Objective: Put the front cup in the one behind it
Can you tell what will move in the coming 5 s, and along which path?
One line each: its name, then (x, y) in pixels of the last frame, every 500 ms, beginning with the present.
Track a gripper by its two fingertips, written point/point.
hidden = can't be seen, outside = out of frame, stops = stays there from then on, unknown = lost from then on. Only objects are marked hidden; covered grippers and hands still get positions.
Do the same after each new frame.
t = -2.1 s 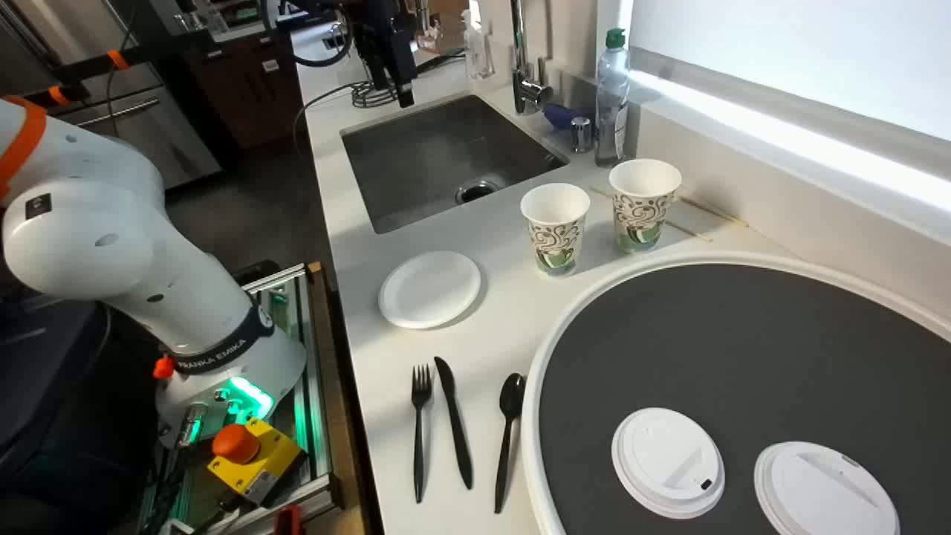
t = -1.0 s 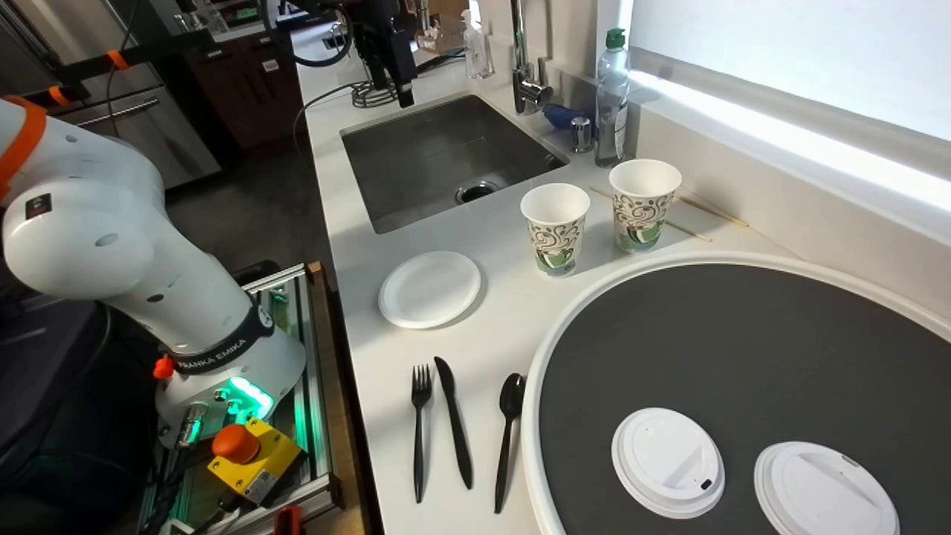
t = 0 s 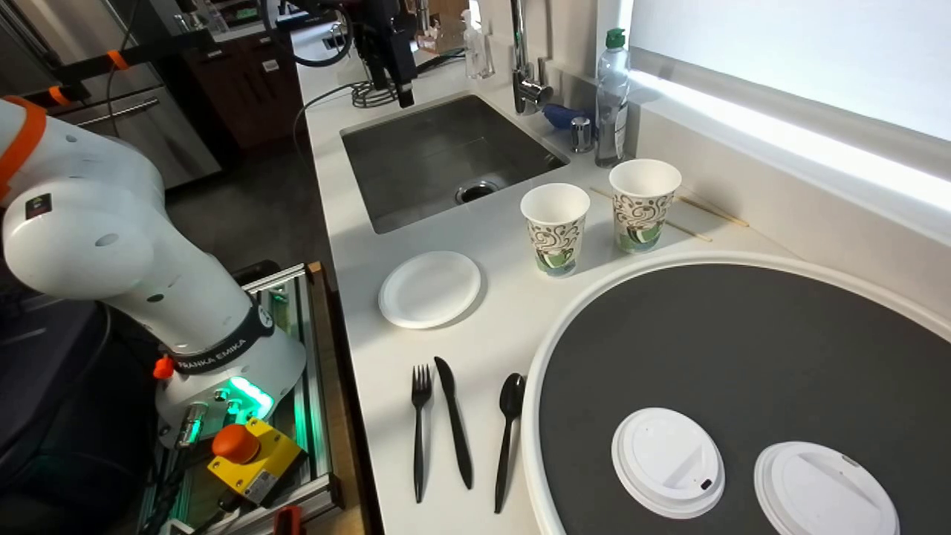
patterned paper cup: (556, 227) (556, 227) (556, 227) (556, 227) (556, 227) (556, 227) (556, 227) (556, 227) (556, 227) (560, 225) (576, 209)
gripper: (408, 106)/(383, 91) (408, 106)/(383, 91) (411, 107)/(388, 93) (465, 108)/(446, 95) (506, 144)/(493, 130) (507, 145)/(495, 132) (528, 186)/(519, 166) (549, 195)/(540, 176) (551, 197)/(548, 191) (553, 195)/(552, 195) (569, 177)/(568, 176)

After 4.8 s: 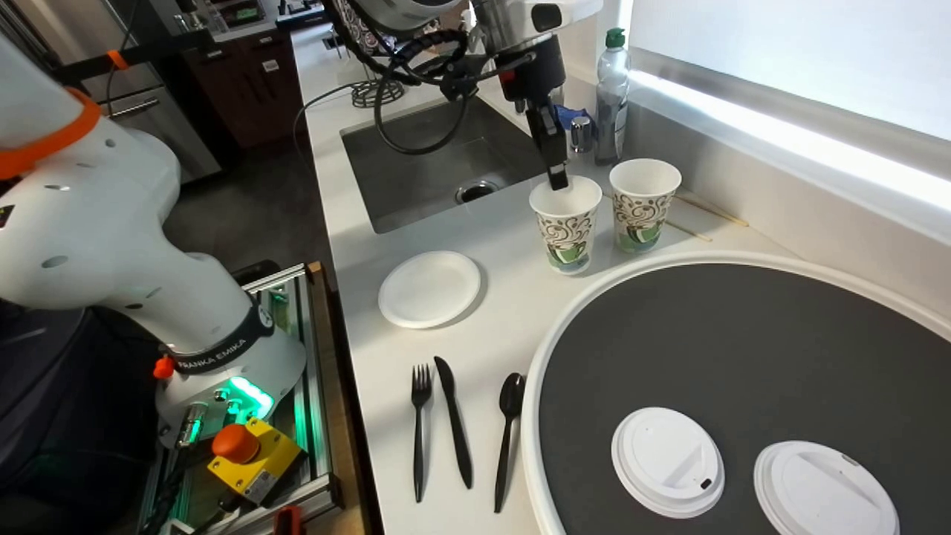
patterned paper cup: (566, 223) (592, 188) (619, 154) (645, 132) (652, 122) (644, 126) (639, 132) (639, 139) (642, 142) (642, 148) (641, 155)
gripper: (561, 188)/(560, 188) (580, 155)/(580, 154) (603, 119)/(602, 119) (624, 95)/(623, 95) (630, 83)/(628, 84) (619, 93)/(617, 93) (617, 97)/(616, 97) (618, 107)/(616, 107) (622, 107)/(620, 107) (621, 115)/(620, 115) (621, 121)/(619, 121)

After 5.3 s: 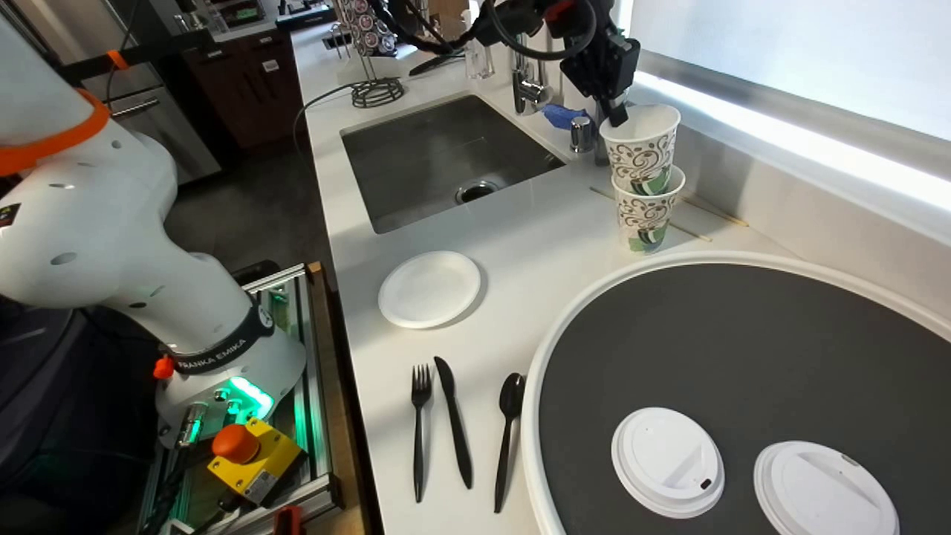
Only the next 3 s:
patterned paper cup: (640, 158) (647, 189) (648, 197) stops
gripper: (620, 124)/(619, 124) (624, 126)/(615, 126) (637, 121)/(603, 120) (642, 111)/(598, 112) (634, 104)/(595, 104) (609, 94)/(577, 88) (590, 97)/(563, 85)

